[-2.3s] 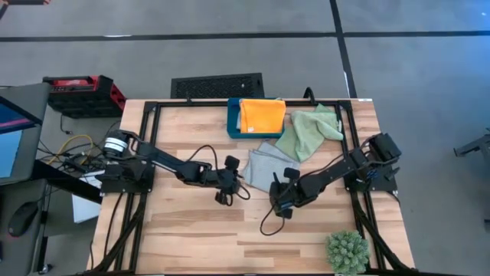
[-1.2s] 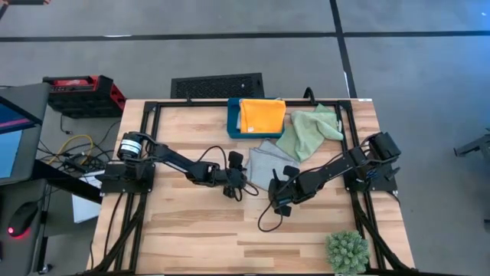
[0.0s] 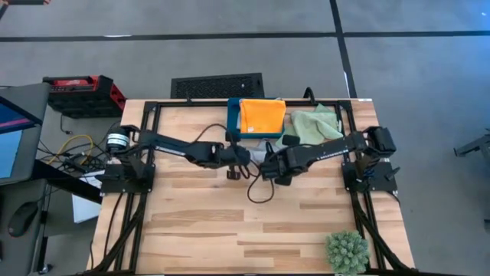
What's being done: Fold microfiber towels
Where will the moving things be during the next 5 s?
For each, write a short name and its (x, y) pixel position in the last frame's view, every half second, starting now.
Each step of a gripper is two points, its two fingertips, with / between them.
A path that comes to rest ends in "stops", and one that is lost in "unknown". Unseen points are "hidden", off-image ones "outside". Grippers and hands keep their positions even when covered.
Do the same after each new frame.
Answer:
gray microfiber towel: (270, 156) (267, 143) (263, 131) (259, 122) (259, 120) (260, 120) (260, 120) (261, 120) (259, 119) stops
robot's left gripper: (246, 153)/(246, 153) (241, 133)/(241, 133) (236, 113)/(236, 113) (232, 101)/(232, 101) (232, 101)/(232, 101) (241, 118)/(241, 118) (235, 110)/(235, 110) (233, 106)/(233, 107) (229, 100)/(232, 106) (243, 120)/(244, 126) (269, 156)/(267, 162)
robot's right gripper: (284, 156)/(284, 156) (285, 129)/(285, 129) (278, 109)/(278, 109) (274, 100)/(274, 99) (273, 99)/(273, 99) (274, 101)/(275, 101) (274, 101)/(274, 100) (273, 103)/(274, 101) (270, 101)/(273, 93) (281, 105)/(287, 95) (285, 129)/(290, 118)

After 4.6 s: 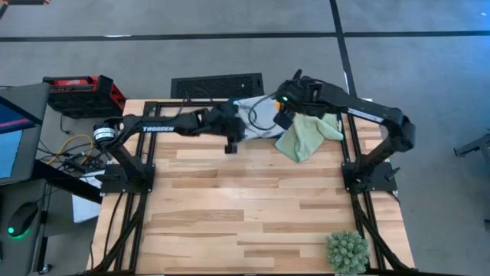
green microfiber towel: (309, 133) (309, 133) (309, 133) (309, 133) (309, 133) (309, 133) (309, 133) (308, 134) (306, 138) (301, 149) (294, 157)
robot's left gripper: (248, 127)/(248, 134) (274, 157)/(272, 163) (289, 155)/(289, 162) (289, 148)/(290, 154) (283, 148)/(284, 154) (278, 155)/(278, 161) (288, 152)/(289, 159) (289, 150)/(289, 156) (279, 164)/(279, 170) (264, 179)/(264, 185) (243, 190)/(243, 197)
robot's right gripper: (283, 106)/(289, 97) (286, 134)/(291, 123) (289, 149)/(293, 137) (289, 152)/(293, 140) (289, 152)/(293, 140) (289, 152)/(293, 140) (289, 152)/(293, 140) (290, 152)/(294, 140) (290, 152)/(294, 140) (292, 159)/(295, 147) (296, 176)/(298, 163)

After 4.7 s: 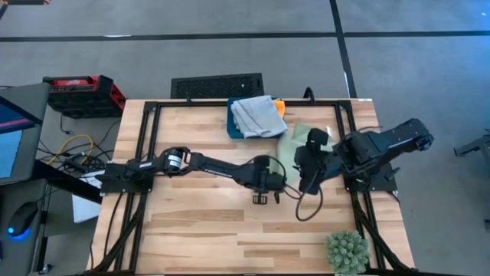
green microfiber towel: (299, 153) (290, 160) (280, 167) (274, 171) (269, 174) stops
robot's left gripper: (259, 183)/(258, 190) (235, 192)/(234, 199) (241, 196)/(241, 203) (235, 187)/(236, 195) (217, 189)/(220, 196) (219, 184)/(221, 191) (226, 180)/(227, 186) (227, 181)/(228, 187) (228, 189)/(228, 195) (225, 190)/(226, 195) (227, 189)/(227, 189)
robot's right gripper: (293, 167)/(296, 154) (297, 183)/(299, 169) (301, 192)/(302, 178) (304, 196)/(304, 182) (292, 198)/(291, 184) (276, 204)/(275, 191) (269, 201)/(269, 188) (269, 197)/(269, 184) (269, 197)/(269, 184) (269, 196)/(269, 183) (263, 195)/(261, 183)

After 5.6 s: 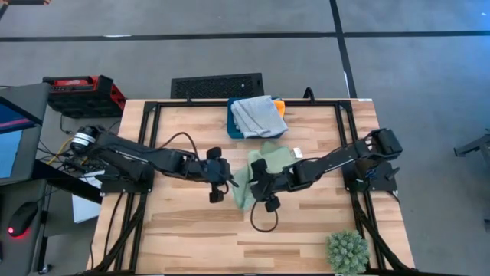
green microfiber towel: (263, 173) (257, 169) (250, 165) (245, 163) (242, 167) (240, 170) (243, 169) (245, 168) (252, 156) (250, 138) (251, 148)
robot's left gripper: (234, 179)/(234, 179) (237, 168)/(237, 168) (232, 152)/(232, 152) (231, 143)/(231, 143) (229, 141)/(229, 141) (227, 136)/(227, 136) (227, 136)/(227, 136) (217, 134)/(217, 134) (205, 140)/(205, 140) (200, 115)/(200, 115) (205, 137)/(205, 137)
robot's right gripper: (252, 192)/(249, 182) (249, 191)/(245, 182) (252, 193)/(248, 183) (251, 190)/(247, 180) (248, 183)/(245, 172) (250, 193)/(247, 182) (254, 193)/(253, 190) (270, 188)/(270, 187) (285, 155)/(285, 155) (293, 119)/(293, 119) (295, 137)/(295, 137)

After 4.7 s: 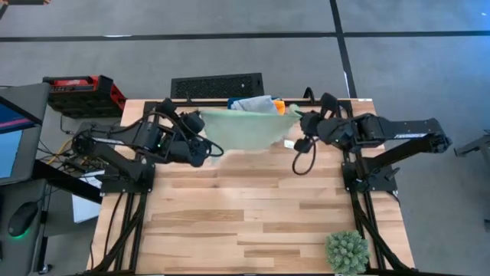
green microfiber towel: (247, 129) (254, 160) (257, 182) (259, 187) (260, 183) stops
robot's left gripper: (199, 111)/(199, 111) (205, 157)/(205, 157) (204, 206)/(204, 206) (210, 200)/(210, 200) (216, 177)/(216, 177) (217, 171)/(217, 171) (219, 165)/(219, 165) (224, 159)/(226, 163) (222, 171)/(223, 178) (221, 180)/(221, 187) (219, 182)/(219, 189)
robot's right gripper: (295, 114)/(295, 113) (296, 160)/(296, 159) (295, 206)/(295, 206) (301, 212)/(301, 212) (305, 189)/(305, 189) (303, 179)/(303, 179) (302, 177)/(303, 176) (300, 175)/(303, 171) (298, 174)/(304, 166) (296, 185)/(301, 176) (294, 187)/(299, 178)

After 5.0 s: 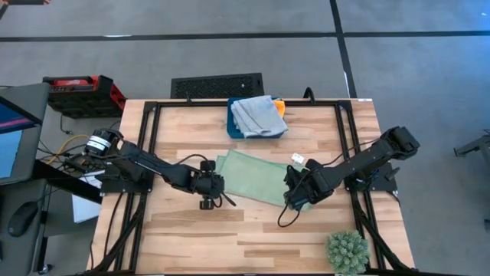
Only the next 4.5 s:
green microfiber towel: (261, 179) (262, 179) (268, 179) (283, 182) (292, 185) stops
robot's left gripper: (219, 182)/(219, 189) (217, 184)/(217, 190) (231, 181)/(231, 181) (266, 179)/(266, 179) (296, 181)/(296, 182) (298, 185)/(297, 186) (299, 183)/(297, 191) (276, 191)/(273, 199) (271, 194)/(269, 202) (273, 197)/(270, 205)
robot's right gripper: (294, 187)/(299, 178) (295, 187)/(299, 178) (300, 178)/(305, 169) (305, 176)/(310, 167) (313, 180)/(316, 170) (314, 180)/(317, 170) (315, 181)/(318, 171) (305, 210)/(304, 199) (299, 213)/(299, 203) (299, 212)/(300, 202)

